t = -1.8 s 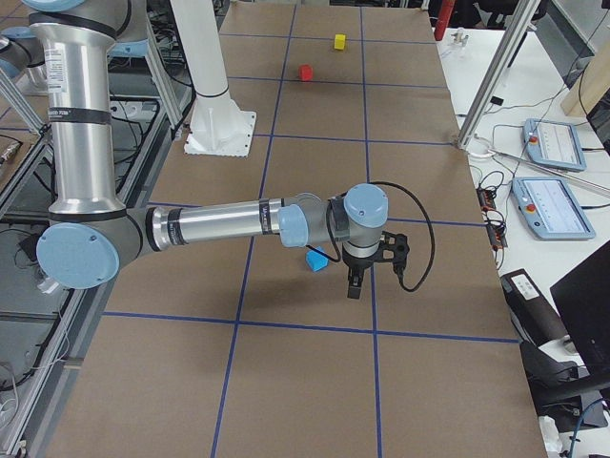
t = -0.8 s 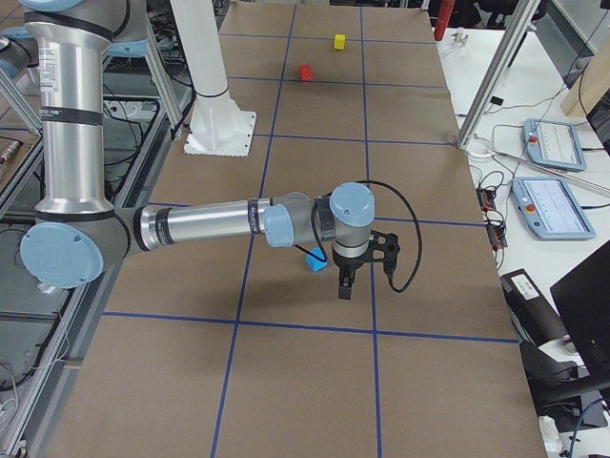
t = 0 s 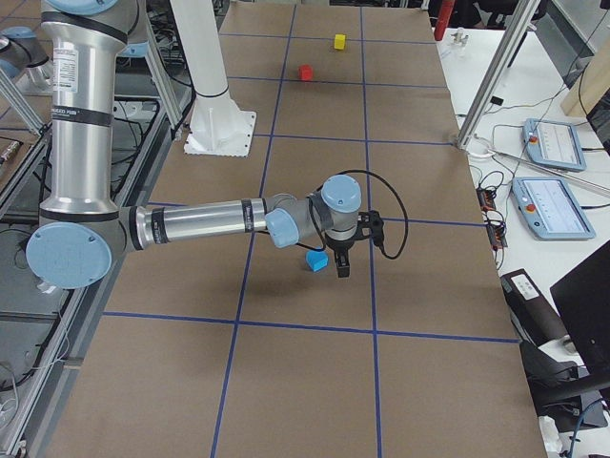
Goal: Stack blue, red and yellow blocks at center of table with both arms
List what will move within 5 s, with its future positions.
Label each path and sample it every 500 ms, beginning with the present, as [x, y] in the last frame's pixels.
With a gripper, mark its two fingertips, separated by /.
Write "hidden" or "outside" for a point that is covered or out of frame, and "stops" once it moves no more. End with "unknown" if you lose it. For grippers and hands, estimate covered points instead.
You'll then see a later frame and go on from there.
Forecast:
blue block: [316, 260] [316, 260] [316, 260] [316, 260] [319, 255] [325, 247] [331, 238] [337, 202] [343, 159] [343, 140] [339, 138]
robot's right gripper: [339, 245]/[343, 273] [315, 245]/[325, 270] [305, 245]/[317, 267] [303, 249]/[318, 269] [310, 252]/[324, 270] [313, 253]/[323, 268] [321, 240]/[327, 253] [339, 195]/[342, 207] [345, 149]/[345, 158] [344, 133]/[342, 141] [340, 133]/[337, 141]

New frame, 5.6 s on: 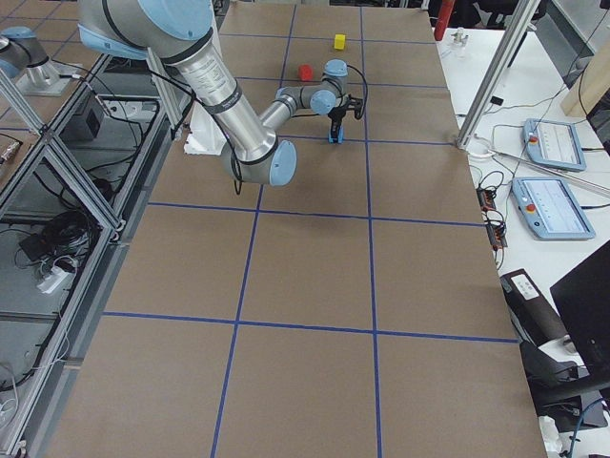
red block: [305, 73] [305, 73] [305, 73] [305, 73] [305, 73] [305, 73] [305, 73] [305, 73] [307, 74] [317, 82] [328, 90]
robot's left gripper: outside/[346, 1] outside/[346, 2] [346, 8]/[346, 16] [336, 38]/[336, 47] [314, 50]/[318, 60] [302, 57]/[308, 68] [298, 62]/[303, 73] [297, 65]/[303, 76] [298, 70]/[301, 77] [307, 71]/[310, 76] [321, 83]/[320, 89]
robot's right gripper: [337, 133]/[335, 141] [336, 132]/[334, 142] [338, 122]/[336, 138] [339, 132]/[337, 150] [340, 149]/[338, 166] [340, 153]/[337, 171] [340, 154]/[337, 171] [339, 155]/[337, 172] [339, 155]/[337, 173] [342, 162]/[340, 180] [345, 185]/[346, 204]

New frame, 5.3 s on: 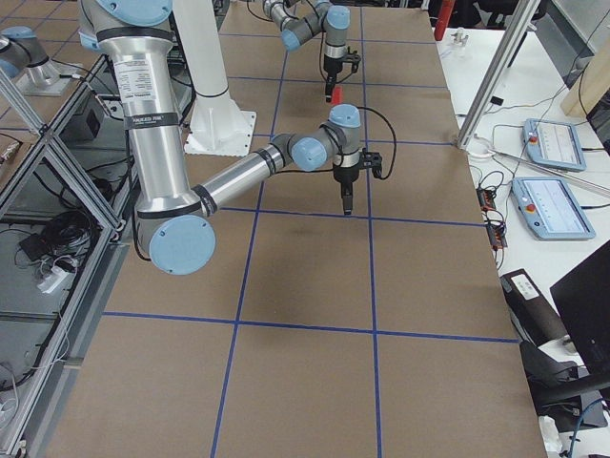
robot's left gripper: [331, 97]/[329, 103] [337, 112]/[335, 119] [336, 119]/[333, 127] [332, 121]/[331, 129] [331, 122]/[330, 130] [332, 122]/[330, 130] [331, 122]/[330, 130] [331, 122]/[330, 130] [333, 117]/[330, 131] [330, 93]/[328, 105] [339, 51]/[336, 62]

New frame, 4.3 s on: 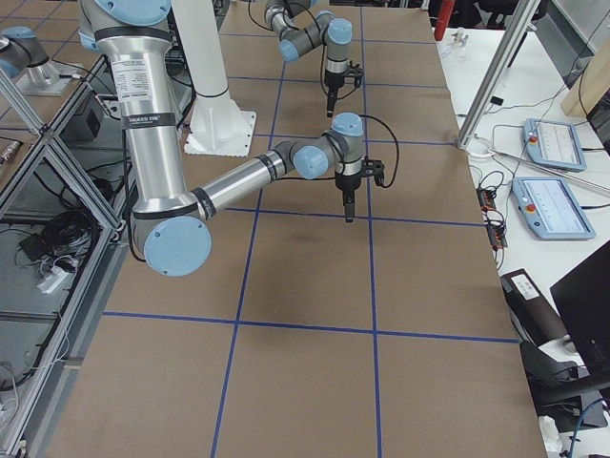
robot's left gripper: [332, 106]/[329, 119] [333, 64]/[330, 75] [351, 32]/[346, 42] [356, 23]/[351, 33] [351, 24]/[348, 34] [349, 28]/[348, 37] [348, 32]/[347, 40] [343, 36]/[342, 44] [339, 39]/[338, 46] [341, 36]/[341, 41] [336, 50]/[336, 55]

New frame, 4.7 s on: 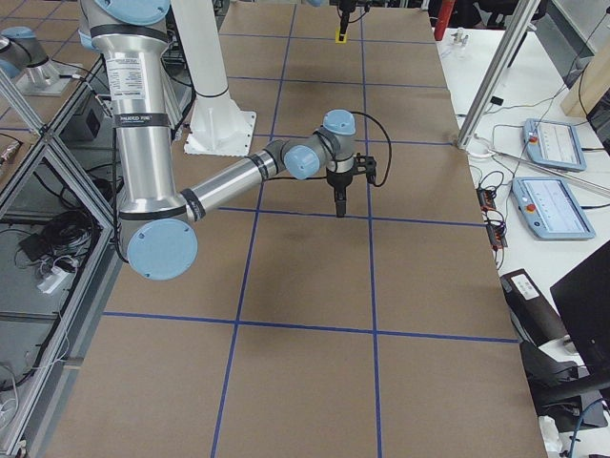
yellow block: [340, 35] [336, 67] [333, 97] [339, 106] [339, 111] [339, 113] stops
robot's left gripper: [341, 34]/[340, 39] [331, 73]/[330, 78] [333, 95]/[333, 102] [339, 103]/[338, 111] [340, 109]/[339, 117] [340, 111]/[339, 119] [339, 113]/[337, 121] [338, 110]/[336, 122] [332, 88]/[329, 101] [331, 42]/[325, 53] outside/[345, 8]
robot's right gripper: [339, 195]/[340, 216] [339, 199]/[340, 220] [339, 203]/[340, 224] [337, 204]/[337, 226] [334, 206]/[335, 228] [334, 207]/[335, 229] [334, 207]/[335, 229] [334, 208]/[335, 230] [335, 214]/[336, 237] [340, 245]/[341, 273] [345, 255]/[346, 287]

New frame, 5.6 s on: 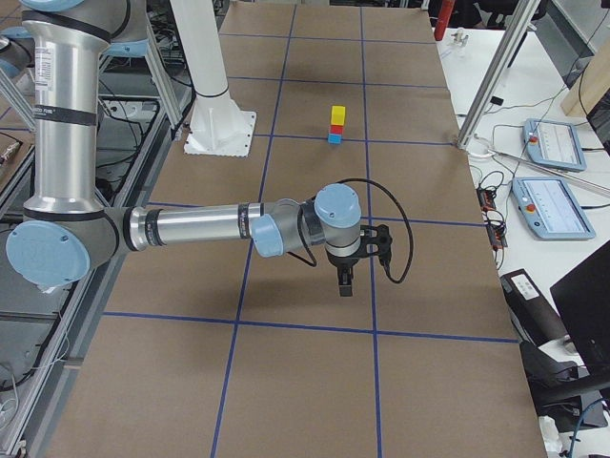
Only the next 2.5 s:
robot's right gripper: [346, 258]/[347, 290] [346, 254]/[349, 285] [346, 254]/[349, 284] [343, 253]/[347, 283] [339, 258]/[345, 288] [334, 263]/[340, 294]

